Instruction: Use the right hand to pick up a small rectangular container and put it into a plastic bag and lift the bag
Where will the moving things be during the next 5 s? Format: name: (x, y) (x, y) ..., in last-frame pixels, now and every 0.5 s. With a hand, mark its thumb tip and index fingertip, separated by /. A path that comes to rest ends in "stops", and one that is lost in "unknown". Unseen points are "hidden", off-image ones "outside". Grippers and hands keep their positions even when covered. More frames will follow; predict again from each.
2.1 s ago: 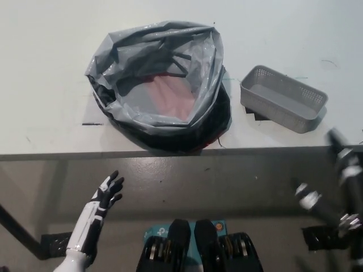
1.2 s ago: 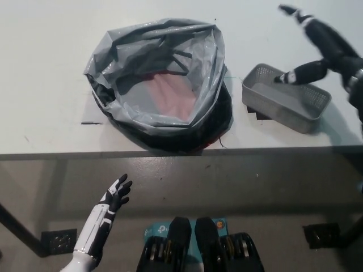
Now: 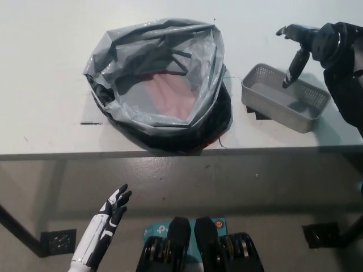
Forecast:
left robot hand: (125, 208)/(126, 185) (127, 211)/(125, 185) (134, 216)/(125, 185) (139, 218)/(130, 183) (137, 216)/(132, 181) (135, 214)/(135, 180) (137, 214)/(137, 181) (138, 214)/(138, 180) (138, 214)/(138, 180) (138, 213)/(138, 179) (139, 209)/(139, 175)
right robot hand: (285, 86)/(277, 34) (288, 100)/(281, 52) (292, 99)/(286, 53) (292, 89)/(287, 41) (284, 79)/(280, 30) (271, 74)/(267, 23) (264, 87)/(258, 38) (269, 106)/(264, 59) (276, 106)/(273, 58) (279, 112)/(278, 63) (282, 121)/(284, 73)

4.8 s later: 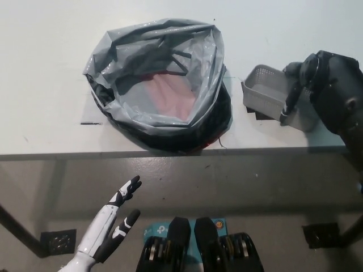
grey perforated rectangular container: (286, 98) (284, 100) (279, 91) (270, 20) hidden (146, 0) (140, 39) (158, 76) (163, 97) stops
left robot hand: (138, 210)/(138, 176) (139, 207)/(139, 173) (141, 208)/(140, 173) (142, 207)/(140, 172) (142, 208)/(141, 173) (144, 209)/(142, 173) (147, 208)/(143, 173) (148, 205)/(144, 169) (150, 202)/(147, 166) stops
right robot hand: (282, 121)/(283, 71) (282, 122)/(285, 76) (266, 100)/(290, 70) (249, 22)/(278, 12) outside (125, 1)/(153, 0) (124, 48)/(154, 9) (144, 84)/(168, 44) (156, 100)/(175, 54) (153, 85)/(171, 43) (145, 28)/(172, 0)

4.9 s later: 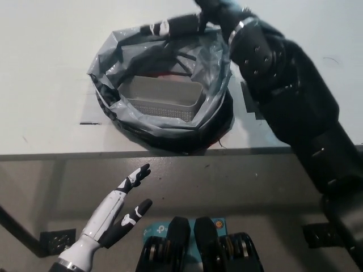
grey perforated rectangular container: (162, 99) (162, 99) (162, 99) (162, 99) (162, 99) (162, 99) (162, 99) (166, 95) (167, 80) (170, 48) hidden
grey and black plastic bag: (163, 87) (163, 87) (163, 87) (163, 87) (163, 87) (163, 88) (165, 88) (169, 83) (171, 69) (166, 37) (129, 8)
left robot hand: (150, 200)/(149, 164) (151, 201)/(149, 165) (151, 203)/(149, 167) (151, 208)/(149, 172) (151, 208)/(149, 172) (151, 208)/(149, 172) (151, 208)/(149, 172) (152, 208)/(149, 172) (153, 209)/(148, 172) (153, 209)/(148, 172) (152, 214)/(147, 177)
right robot hand: (141, 30)/(167, 0) (161, 22)/(190, 0) (183, 39)/(204, 0) (193, 49)/(214, 0) (201, 60)/(221, 12) (200, 65)/(225, 32) (202, 66)/(230, 48) (217, 48)/(239, 41) (211, 22)/(232, 17) (201, 0)/(218, 0) outside

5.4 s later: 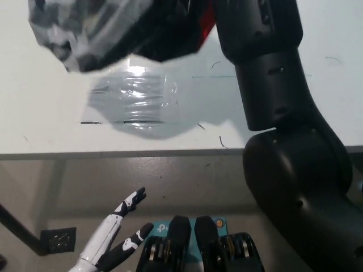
grey perforated rectangular container: (116, 14) (118, 54) (108, 49) (119, 72) (137, 103) (140, 106) (141, 106) stops
grey and black plastic bag: (121, 16) (126, 35) (113, 35) (120, 54) (134, 81) (139, 84) (144, 83) (146, 82) stops
left robot hand: (151, 224)/(144, 188) (151, 232)/(145, 197) (153, 236)/(145, 199) (157, 238)/(148, 200) (161, 241)/(152, 201) (163, 244)/(152, 205) (165, 251)/(153, 211) (166, 251)/(155, 211) (167, 241)/(156, 202) (164, 212)/(155, 175) (161, 188)/(151, 153)
right robot hand: outside (167, 0)/(184, 0) outside outside (148, 16)/(169, 4) (164, 37)/(174, 0) (179, 29)/(191, 0) (185, 17)/(196, 0) outside outside (279, 87)/(298, 41)

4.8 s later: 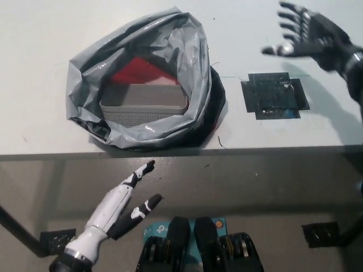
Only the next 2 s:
left robot hand: (161, 196)/(154, 162) (162, 179)/(147, 144) (155, 171)/(140, 137) (143, 190)/(131, 157) (137, 223)/(125, 192)
right robot hand: (263, 51)/(280, 3) (298, 129)/(319, 83) (283, 166)/(308, 105) (252, 209)/(278, 140) (254, 238)/(279, 176)

